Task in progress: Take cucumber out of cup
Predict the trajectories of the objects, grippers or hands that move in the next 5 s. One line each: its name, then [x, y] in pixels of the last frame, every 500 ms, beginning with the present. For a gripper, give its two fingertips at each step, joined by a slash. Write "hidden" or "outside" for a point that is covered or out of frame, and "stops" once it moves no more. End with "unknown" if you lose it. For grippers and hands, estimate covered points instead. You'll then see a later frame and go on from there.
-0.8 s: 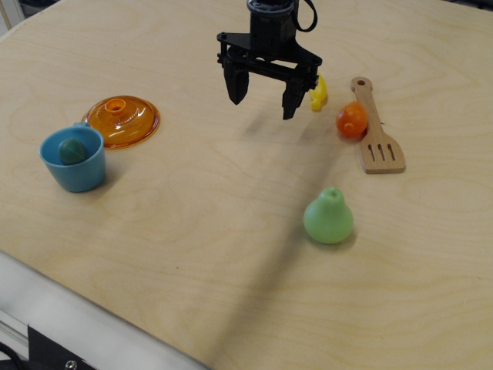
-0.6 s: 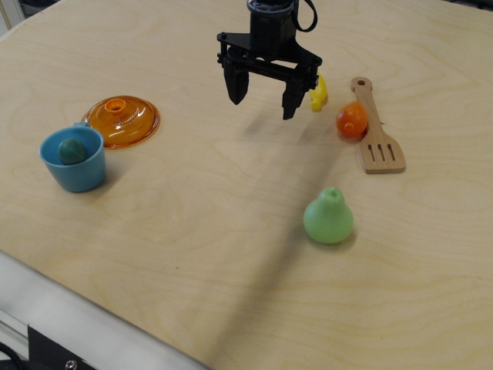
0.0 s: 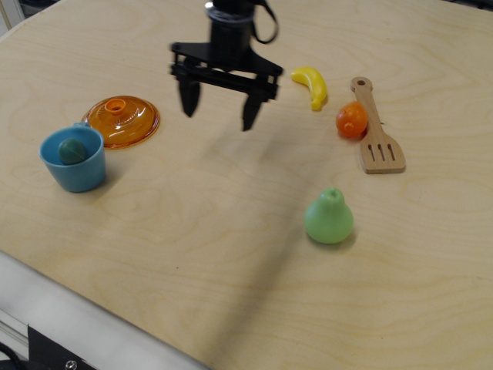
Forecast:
green toy cucumber: [75, 158] [75, 158] [75, 158] [75, 158] [75, 158] [77, 157] [81, 140] [92, 98] [166, 110] [215, 157] [212, 205]
black robot gripper: [190, 117]/[246, 130] [103, 136]/[167, 138] [56, 146]/[123, 140] [41, 156]/[107, 148] [45, 163]/[102, 156] [58, 161]/[95, 156] [64, 146]/[97, 141] [75, 107]/[108, 101] [147, 117]/[181, 116] [195, 163]/[228, 165] [196, 215]/[224, 219]

